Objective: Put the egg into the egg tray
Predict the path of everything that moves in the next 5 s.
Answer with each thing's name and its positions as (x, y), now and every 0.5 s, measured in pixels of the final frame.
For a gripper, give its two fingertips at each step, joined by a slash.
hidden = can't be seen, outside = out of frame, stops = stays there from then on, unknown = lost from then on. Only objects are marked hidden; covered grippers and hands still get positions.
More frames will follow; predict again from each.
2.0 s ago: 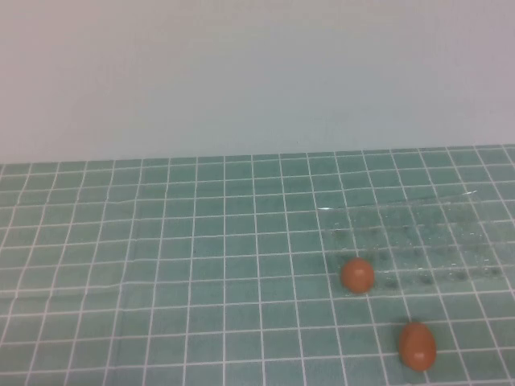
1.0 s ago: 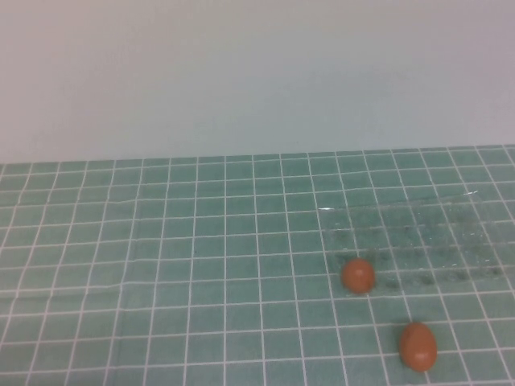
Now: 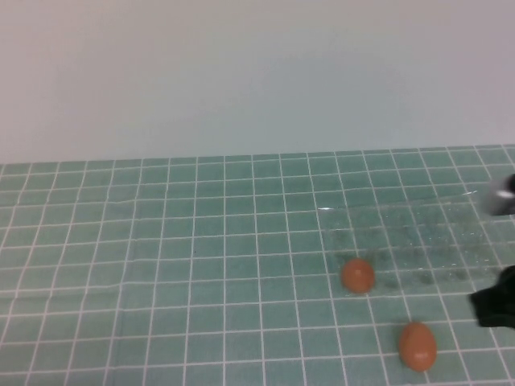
brown egg: (418, 347) (418, 347) (418, 347) (418, 347) (417, 345) (389, 250) (426, 205) (432, 189) (432, 187) (417, 191) (414, 207)
robot's right gripper: (446, 281)/(446, 281) (399, 278)/(403, 278) (369, 300)/(411, 296) (375, 310)/(416, 308) (377, 309)/(406, 306) (361, 203)/(390, 200) (394, 181)/(422, 174) (399, 170)/(427, 163) (397, 170)/(425, 162) (389, 160)/(417, 149) (406, 182)/(434, 172)

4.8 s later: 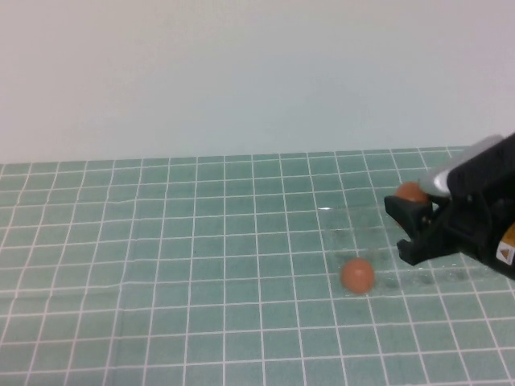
brown egg: (412, 201) (417, 215) (413, 229) (407, 244) (401, 257) (401, 258) (401, 259) (396, 267) stops
robot's right gripper: (392, 177)/(419, 165) (395, 189)/(423, 177) (394, 206)/(420, 193) (387, 226)/(412, 214) (384, 230)/(408, 218) (380, 231)/(404, 219) (384, 233)/(409, 222) (382, 234)/(412, 221) (392, 206)/(424, 192) (439, 157)/(480, 144) (451, 145)/(494, 132)

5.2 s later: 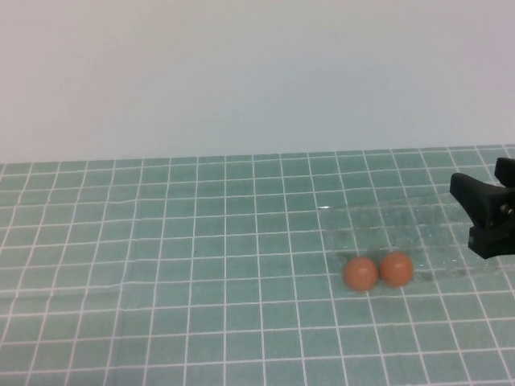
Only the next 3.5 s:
robot's right gripper: (452, 152)/(494, 142) outside outside outside stops

